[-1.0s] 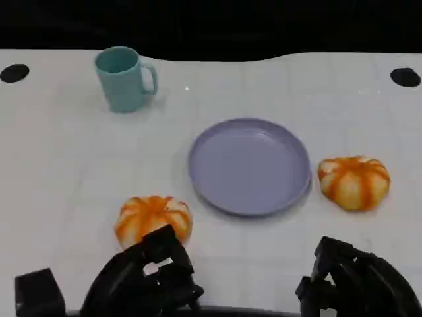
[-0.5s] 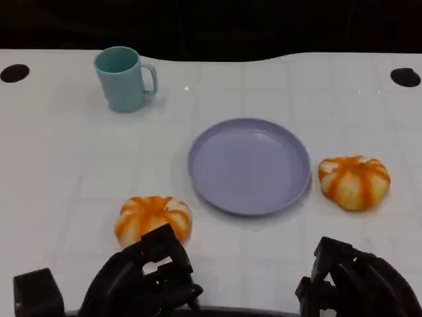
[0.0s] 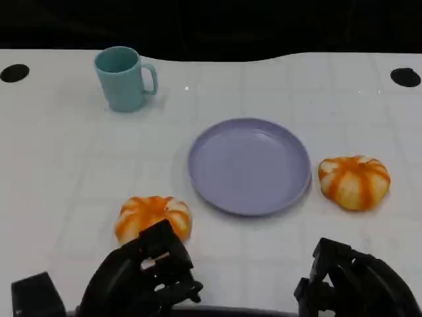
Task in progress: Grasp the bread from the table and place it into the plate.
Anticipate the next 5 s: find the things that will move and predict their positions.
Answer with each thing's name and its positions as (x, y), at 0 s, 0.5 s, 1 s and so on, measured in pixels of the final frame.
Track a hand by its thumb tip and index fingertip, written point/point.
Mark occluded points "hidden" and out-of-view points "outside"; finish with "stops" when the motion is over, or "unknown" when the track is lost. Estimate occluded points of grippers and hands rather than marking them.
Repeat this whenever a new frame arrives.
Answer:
orange striped bread roll: (153, 227) (153, 227) (154, 227) (154, 226) (155, 226) (156, 218) (156, 211) (167, 199) (194, 180) (220, 162) (235, 153)
left robot hand: (201, 286)/(191, 266) (198, 265)/(206, 197) (192, 261)/(195, 199) (185, 256)/(185, 200) (178, 252)/(174, 202) (176, 244)/(175, 199) (173, 235)/(175, 195) (182, 223)/(185, 186) (206, 205)/(210, 169) (231, 187)/(234, 151) (245, 179)/(249, 138)
right robot hand: (303, 282)/(313, 281) (299, 283)/(309, 282) (297, 283)/(307, 282) (296, 283)/(305, 282) stops

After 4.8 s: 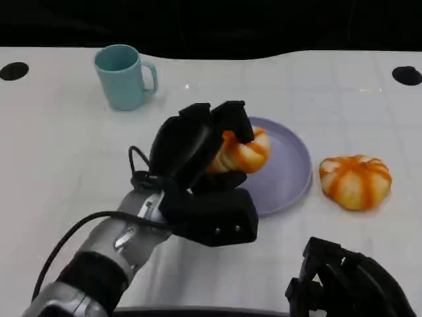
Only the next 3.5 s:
orange striped bread roll: (235, 151) (235, 157) (234, 162) (233, 168) stops
left robot hand: (245, 176)/(249, 140) (244, 184)/(248, 134) (244, 192)/(247, 128) (243, 201)/(247, 122) (221, 226)/(216, 188) (210, 253)/(198, 233) (206, 272)/(191, 254) (204, 273)/(189, 256)

